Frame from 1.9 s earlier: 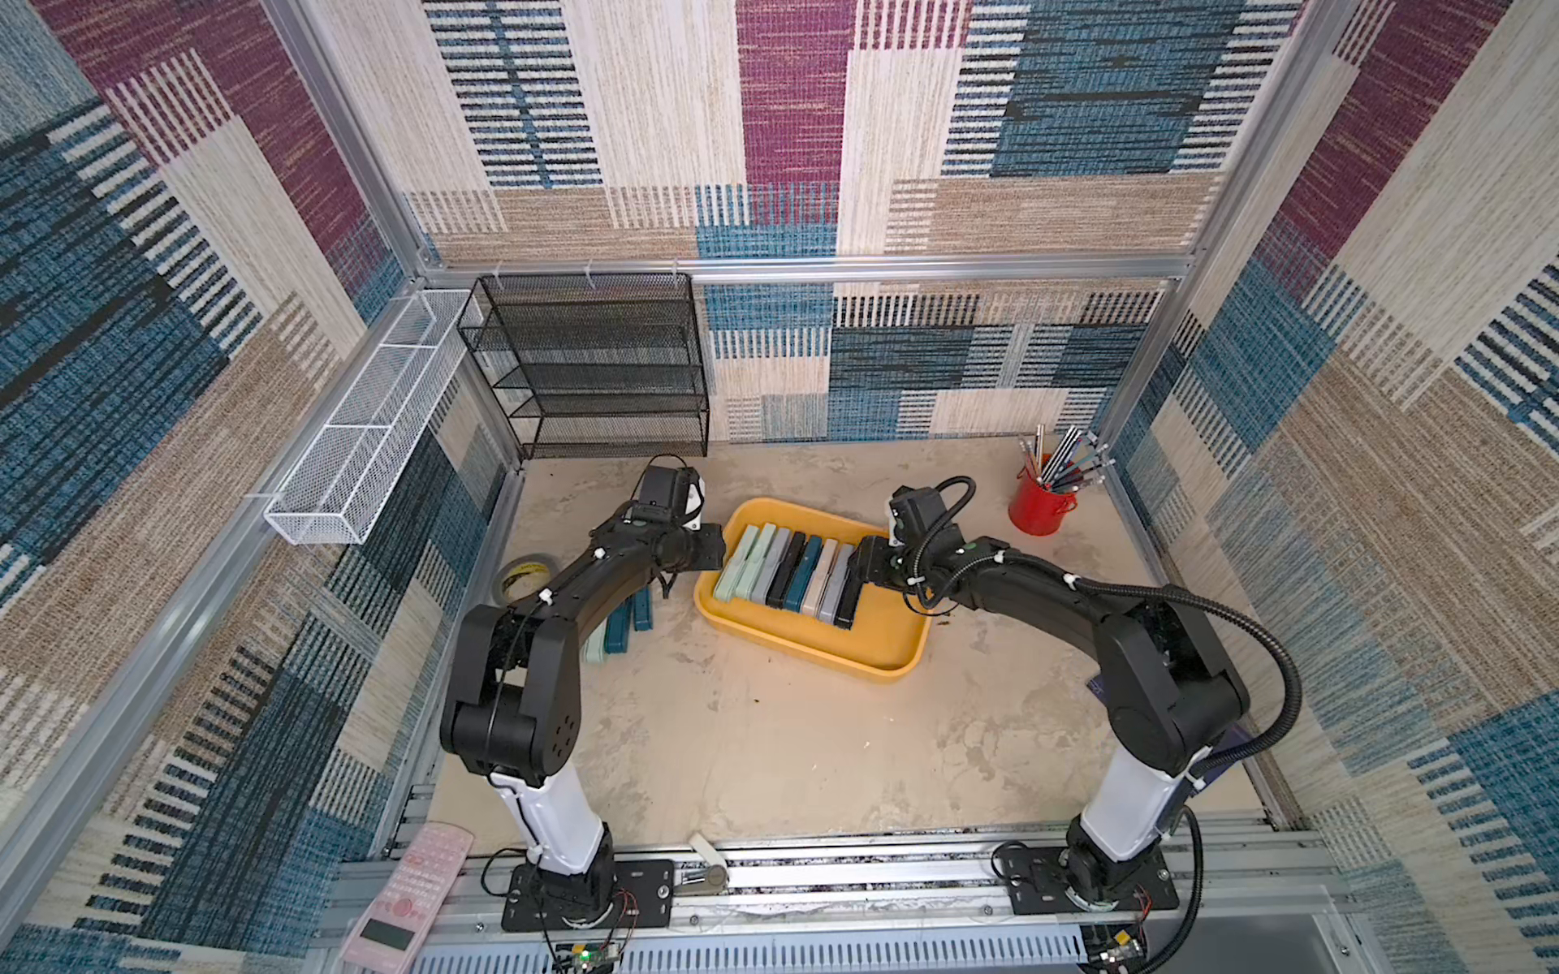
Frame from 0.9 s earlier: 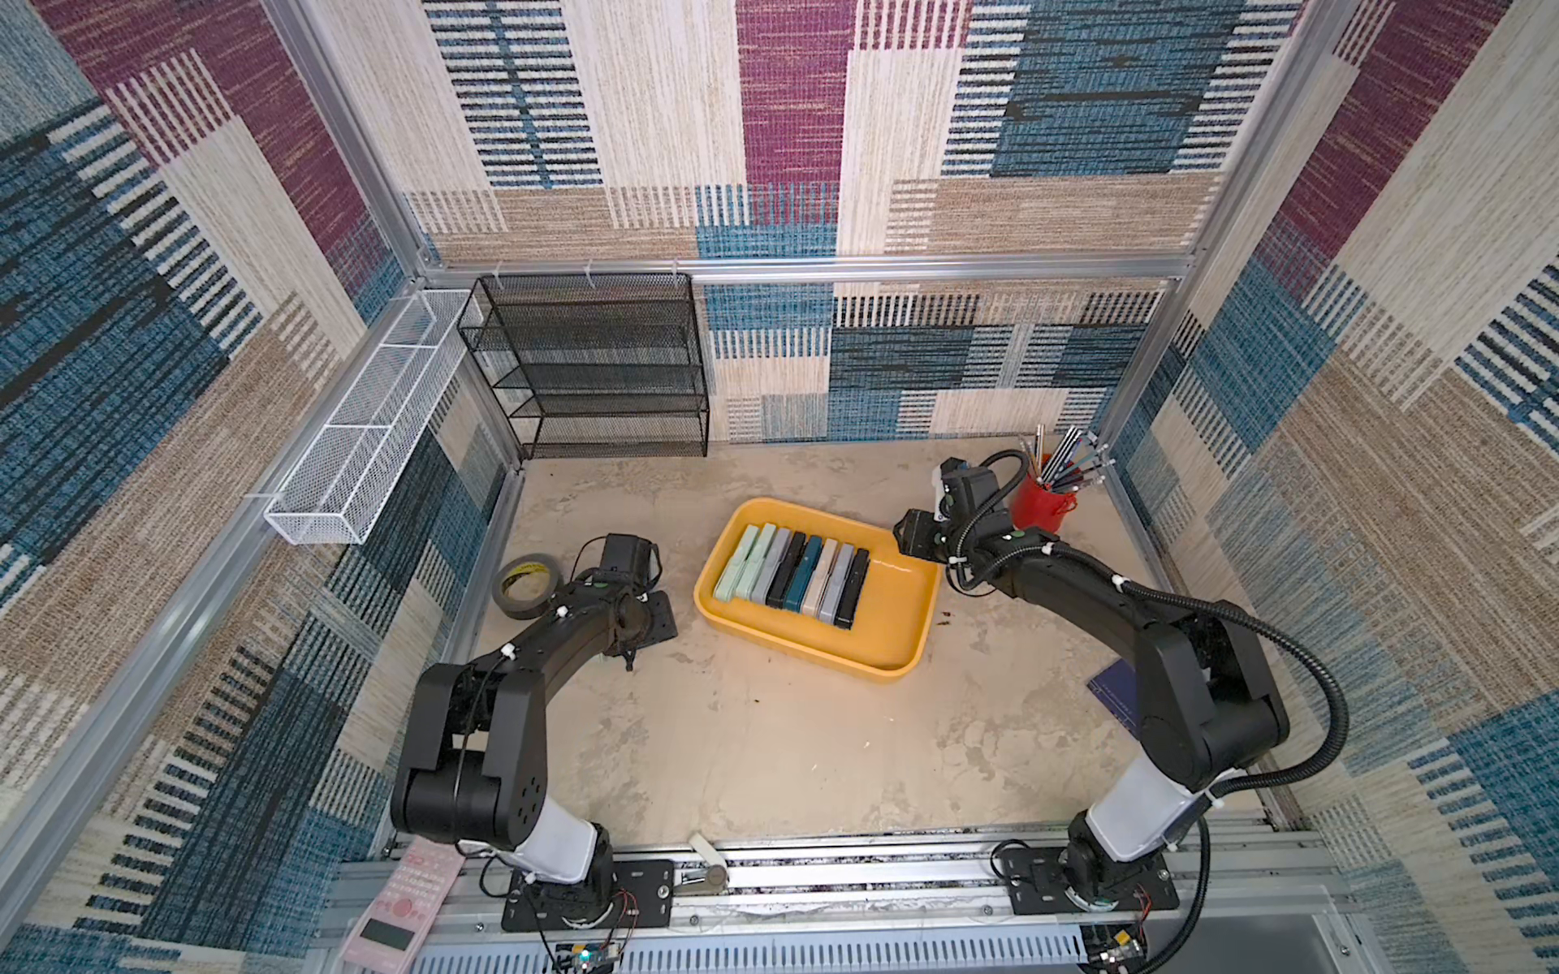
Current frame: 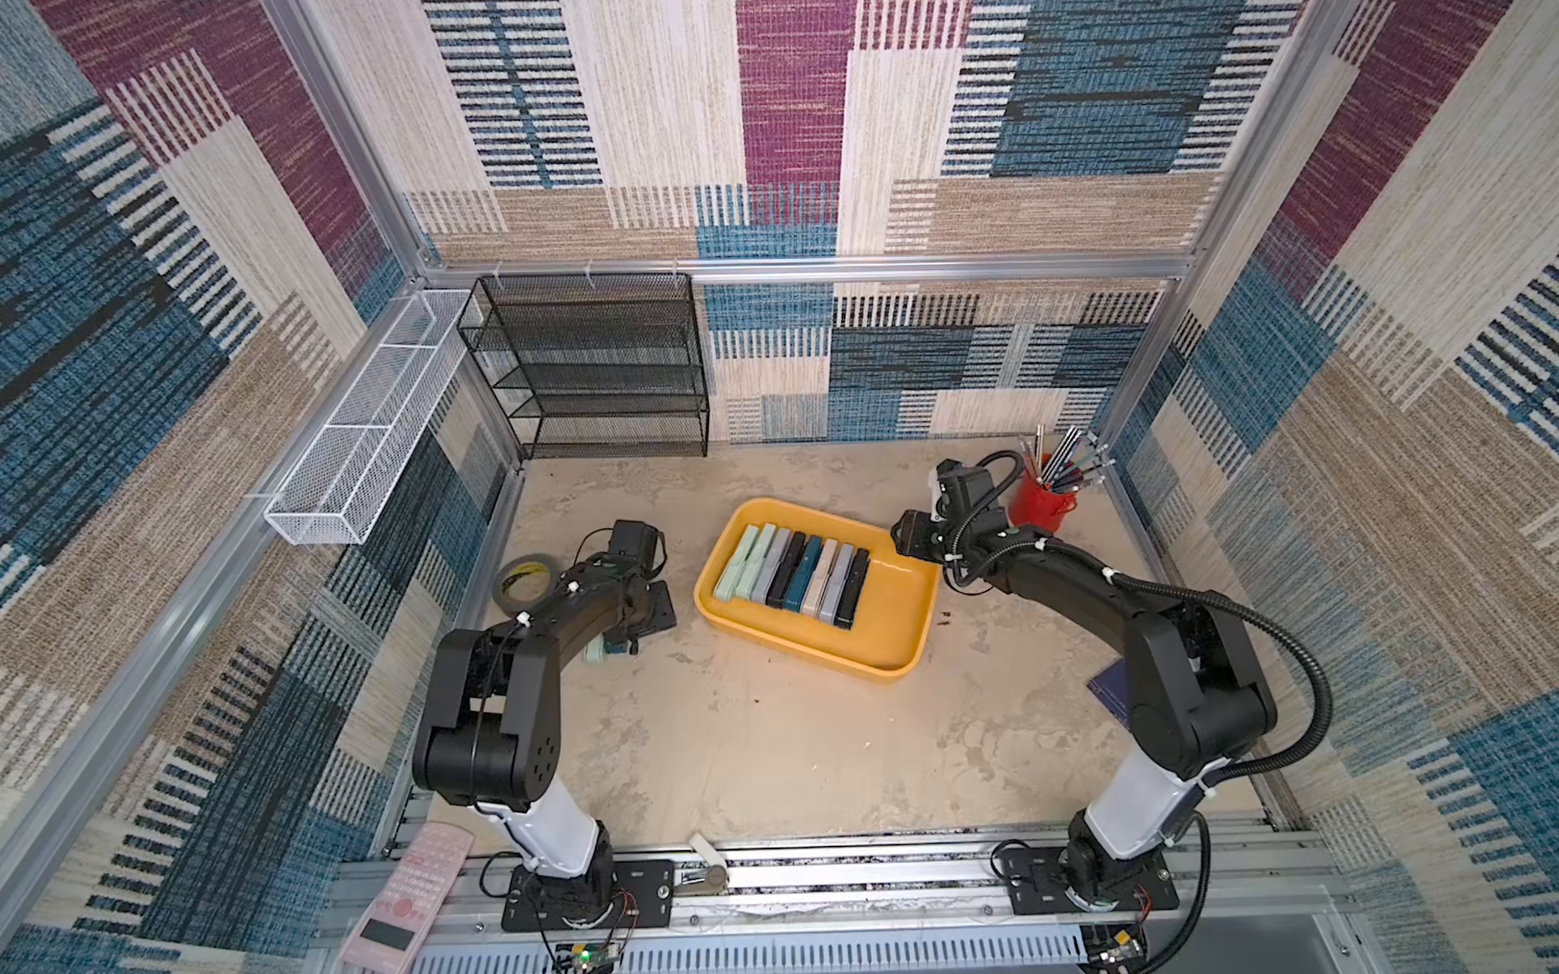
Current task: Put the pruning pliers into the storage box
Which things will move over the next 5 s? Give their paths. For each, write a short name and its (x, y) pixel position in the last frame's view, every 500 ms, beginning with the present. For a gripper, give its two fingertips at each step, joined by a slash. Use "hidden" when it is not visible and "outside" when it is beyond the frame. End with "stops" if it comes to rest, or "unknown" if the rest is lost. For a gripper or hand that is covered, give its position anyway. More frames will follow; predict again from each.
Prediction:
dark teal pruning pliers: hidden (643, 592) (648, 584) (702, 553) (775, 514) (882, 550) (882, 584) (878, 595) stops
robot's left gripper: (631, 628)/(662, 618) (629, 607)/(659, 599) (643, 606)/(658, 602) (659, 578)/(675, 576) (755, 549)/(772, 552) (856, 591)/(872, 595) (869, 614)/(884, 618) (869, 612)/(884, 616) (868, 612)/(883, 616) (866, 601)/(892, 608) (789, 536)/(828, 545)
robot's right gripper: (893, 531)/(921, 537) (896, 534)/(924, 540) (900, 534)/(928, 540) (905, 533)/(932, 539) (941, 518)/(968, 527) (973, 522)/(1000, 533) (971, 534)/(998, 544) (970, 537)/(996, 547) (967, 538)/(992, 548) (966, 536)/(991, 546) (930, 527)/(957, 533)

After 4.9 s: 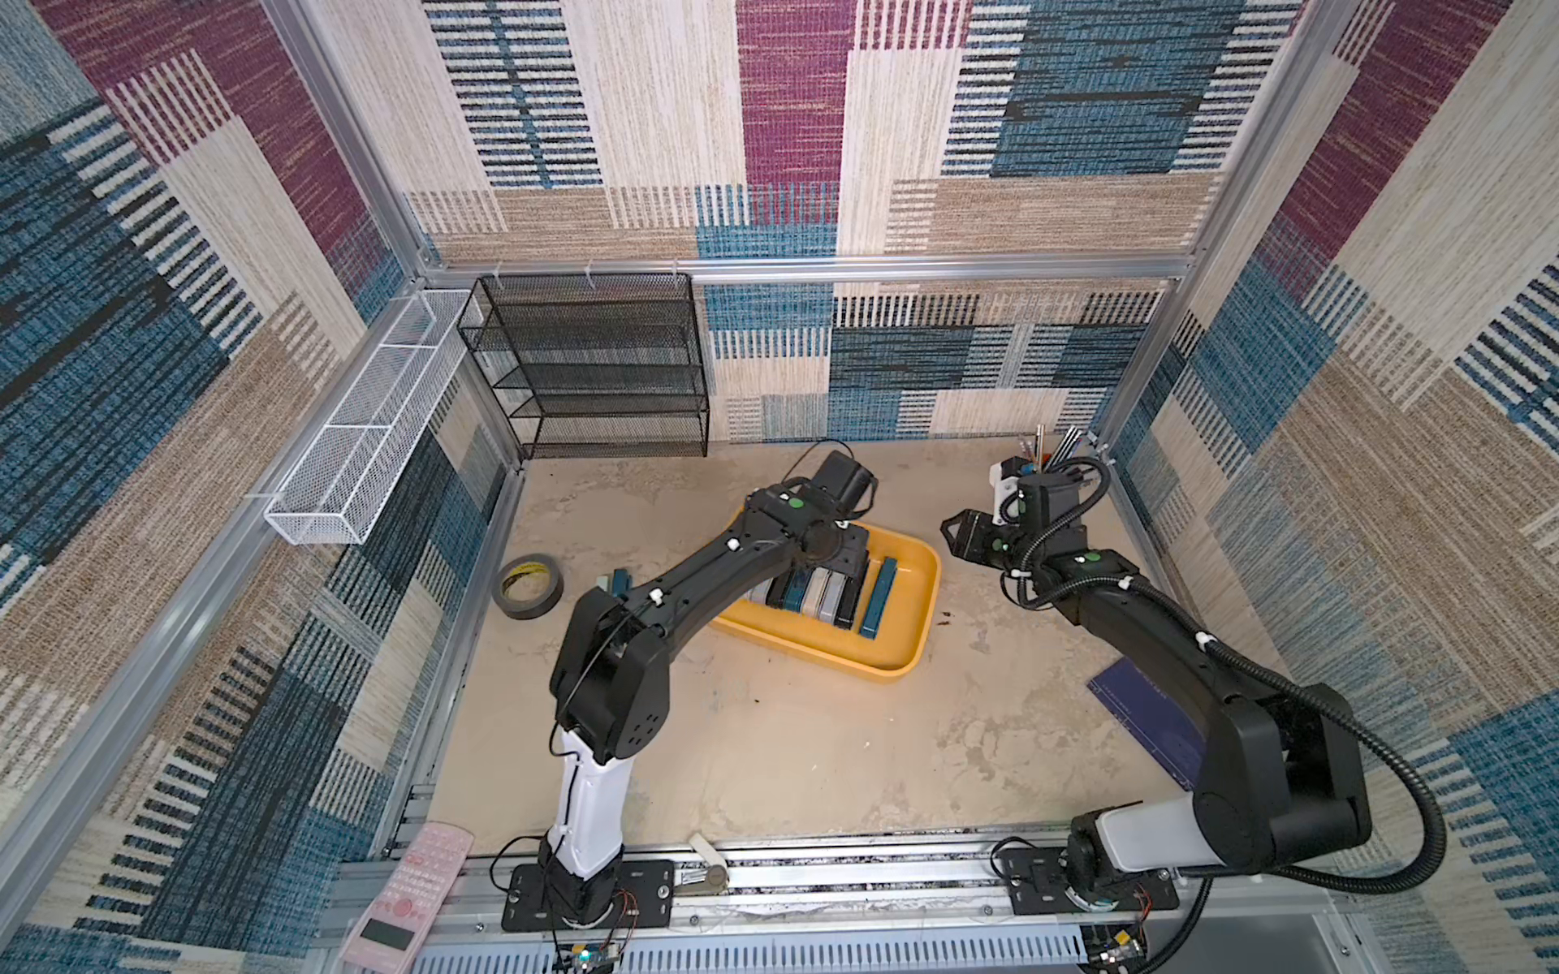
robot's left gripper: (815, 542)/(853, 553) (680, 541)/(722, 540) (690, 562)/(717, 561) (701, 563)/(720, 562) (706, 564)/(723, 562) (688, 555)/(720, 553) (618, 616)/(659, 605) (614, 671)/(654, 656) (605, 667)/(644, 650) (601, 645)/(639, 630) (615, 634)/(637, 627)
robot's right gripper: (941, 526)/(967, 533) (875, 552)/(908, 558) (864, 589)/(896, 599) (854, 595)/(884, 607) (847, 589)/(875, 602) (856, 566)/(886, 577) (890, 535)/(920, 544) (898, 541)/(929, 551) (905, 539)/(935, 549) stops

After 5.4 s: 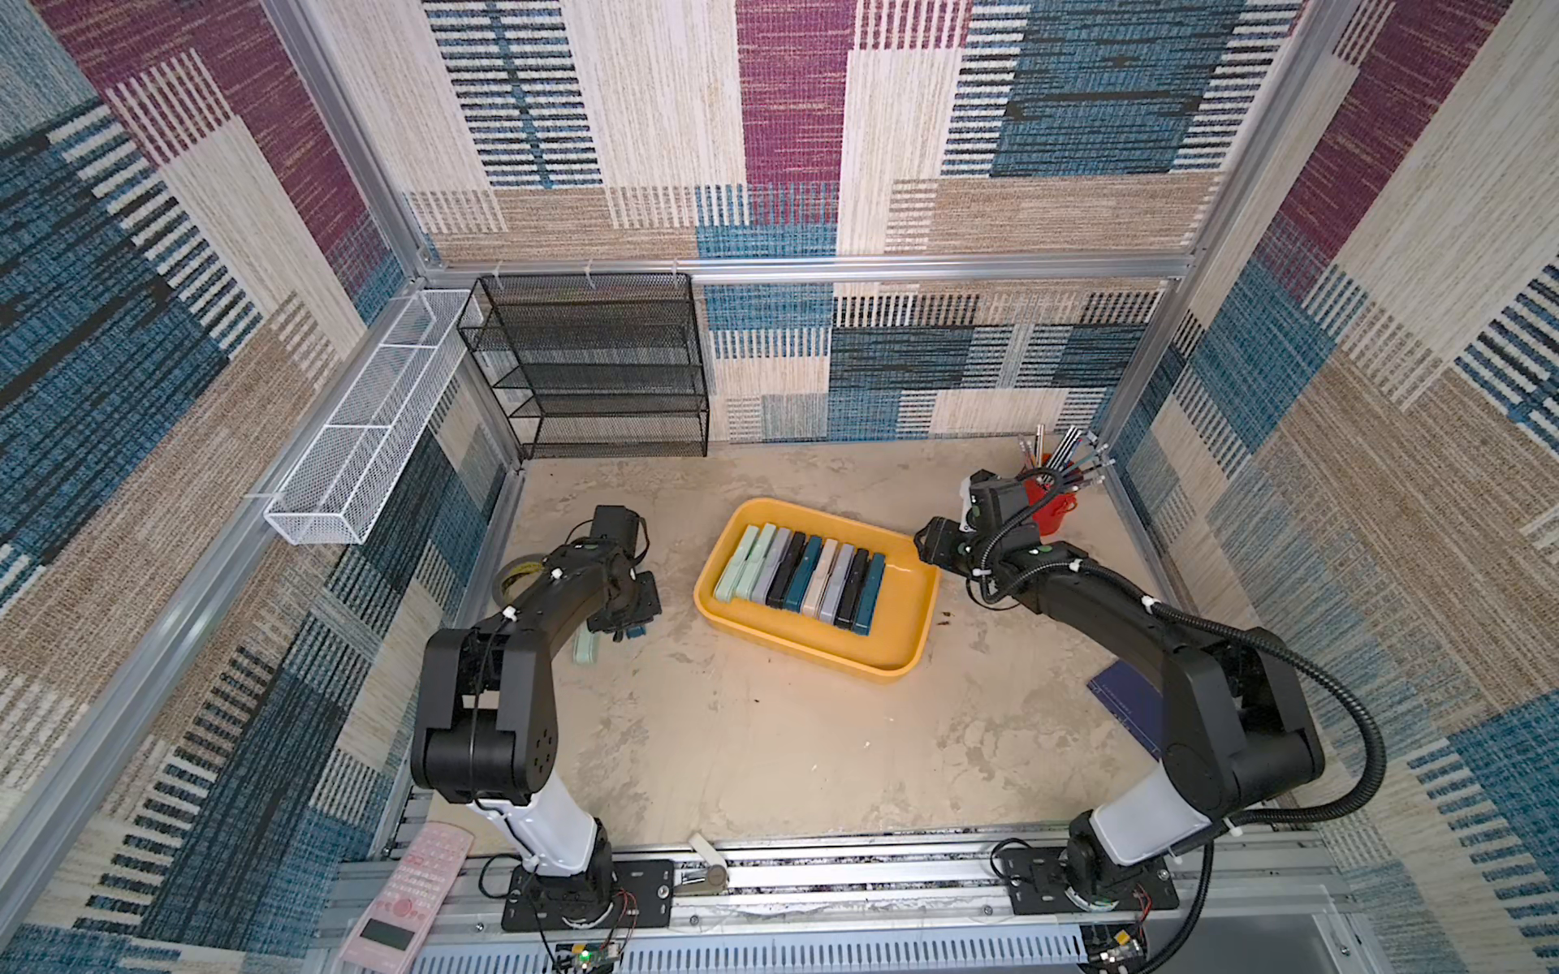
dark teal pruning pliers: (636, 599) (744, 542) (854, 546) (899, 581) (897, 596) stops
robot's left gripper: (628, 619)/(643, 614) (707, 553)/(723, 554) (850, 575)/(866, 580) (880, 602)/(896, 606) (885, 608)/(901, 611) (891, 611)/(906, 614) (888, 614)/(906, 618) (894, 574)/(922, 582) (741, 525)/(777, 524) (682, 547)/(716, 542) (697, 553)/(728, 548)
robot's right gripper: (916, 538)/(945, 549) (932, 524)/(961, 535) (978, 512)/(1006, 527) (992, 521)/(1021, 536) (990, 524)/(1018, 539) (990, 520)/(1018, 535) (989, 521)/(1018, 536) (990, 523)/(1019, 537) (924, 533)/(958, 540) (881, 574)/(915, 582) (868, 590)/(907, 602)

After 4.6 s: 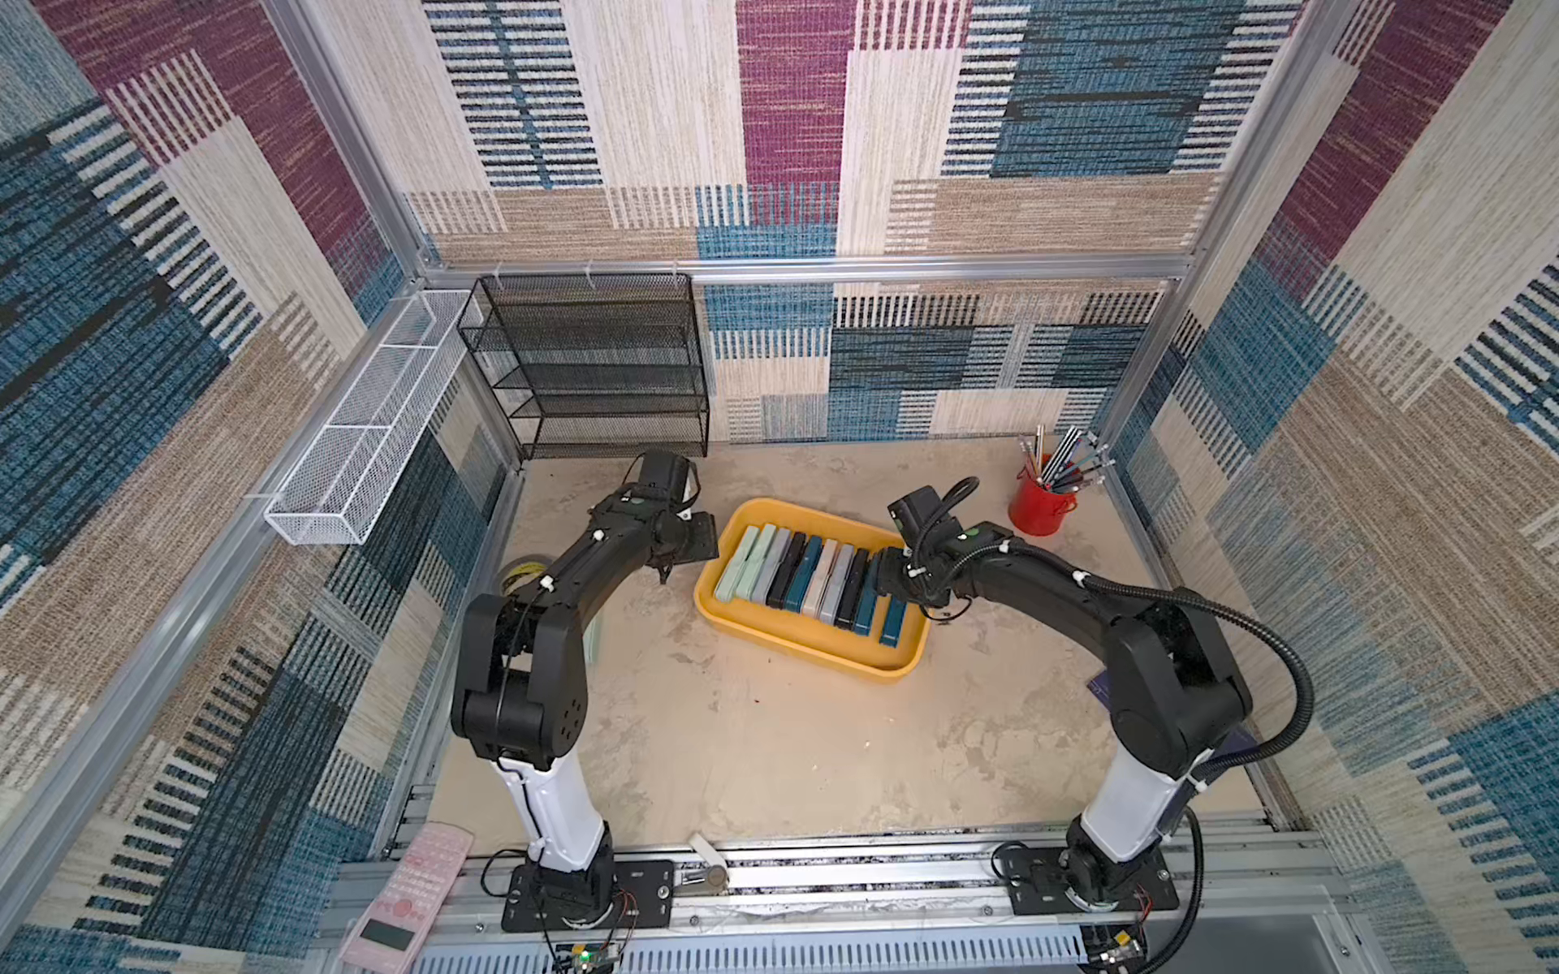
mint green pruning pliers: (589, 618) hidden hidden hidden (589, 618) (589, 618) (589, 618) (589, 618) (597, 617) (654, 551) (787, 523)
robot's left gripper: (683, 550)/(717, 545) (699, 553)/(730, 547) (700, 553)/(731, 547) (700, 552)/(731, 547) (703, 549)/(730, 545) (620, 580)/(647, 574) (573, 633)/(607, 620) (567, 647)/(602, 633) (588, 642)/(603, 636) (628, 586)/(644, 583) (782, 543)/(797, 545)
robot's right gripper: (876, 581)/(910, 589) (866, 594)/(908, 607) (861, 604)/(902, 621) (853, 592)/(892, 609) (864, 566)/(904, 580) (911, 517)/(951, 529) (910, 516)/(949, 524) (911, 514)/(949, 523) (913, 515)/(950, 523) (922, 510)/(959, 519) (953, 501)/(990, 513)

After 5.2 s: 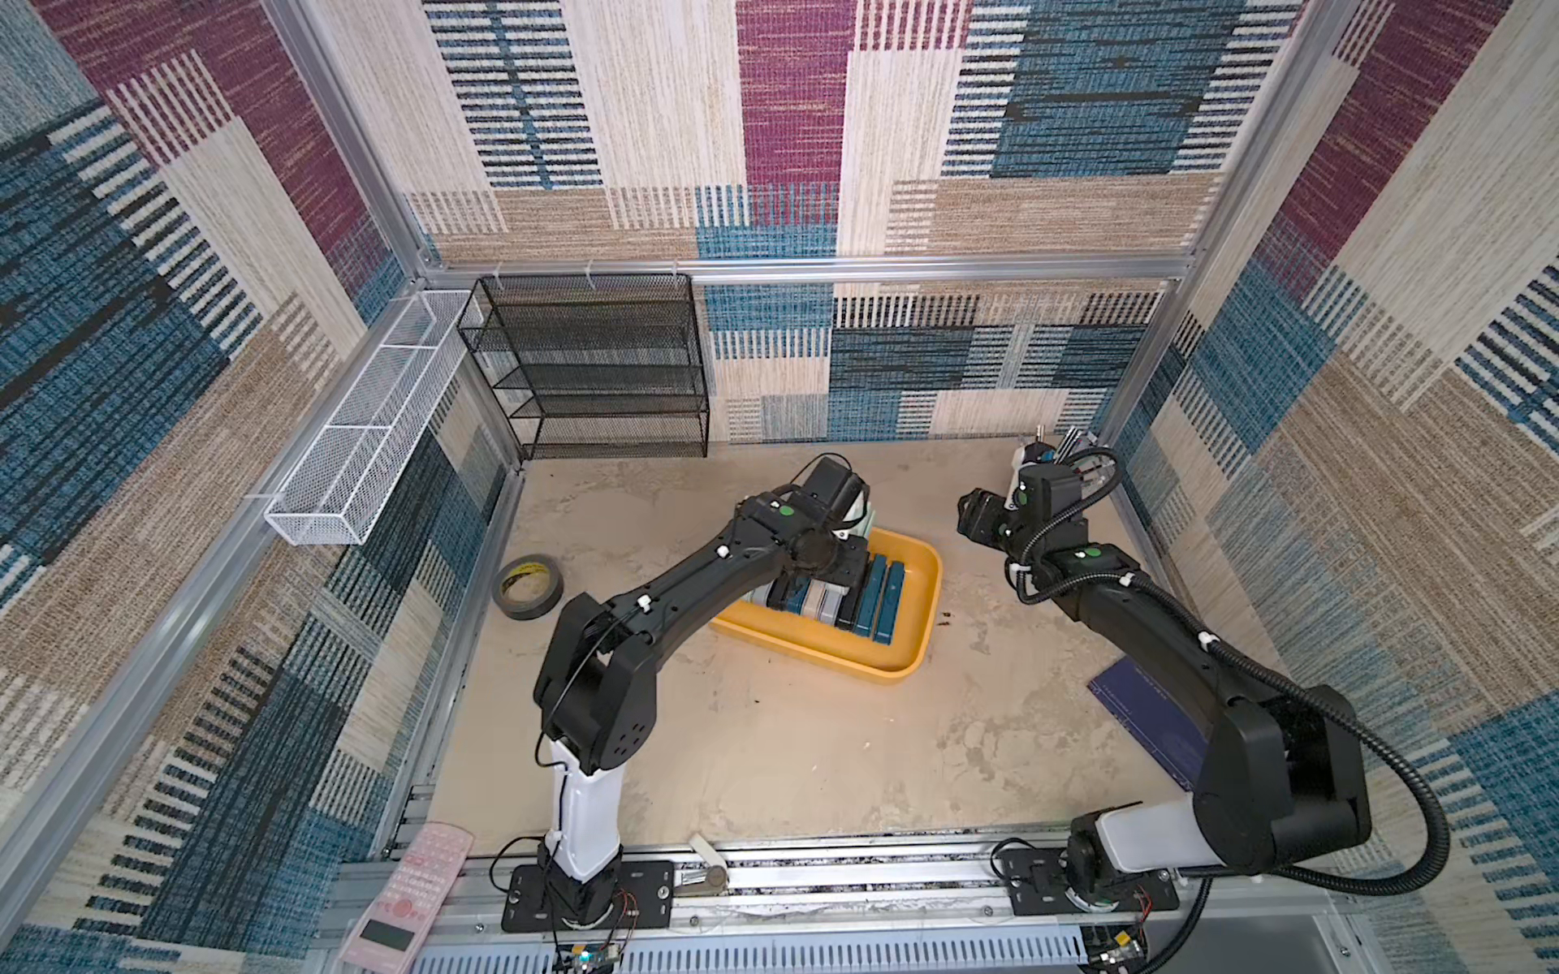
mint green pruning pliers: (857, 526) (899, 562) (909, 592) (909, 601) (910, 608) stops
robot's left gripper: (838, 563)/(854, 567) (887, 589)/(902, 591) (899, 606)/(915, 608) (903, 618)/(918, 621) (903, 622)/(918, 625) (905, 607)/(930, 612) (834, 523)/(870, 532) (596, 585)/(646, 576) (566, 610)/(615, 598) (569, 586)/(619, 577) (576, 588)/(633, 581)
robot's right gripper: (962, 501)/(999, 514) (976, 506)/(1013, 520) (977, 513)/(1013, 527) (978, 516)/(1013, 531) (978, 517)/(1014, 532) (980, 517)/(1015, 531) (987, 508)/(1025, 522) (1014, 530)/(1061, 543) (1038, 565)/(1089, 578) (1019, 569)/(1080, 576) (1018, 564)/(1081, 571)

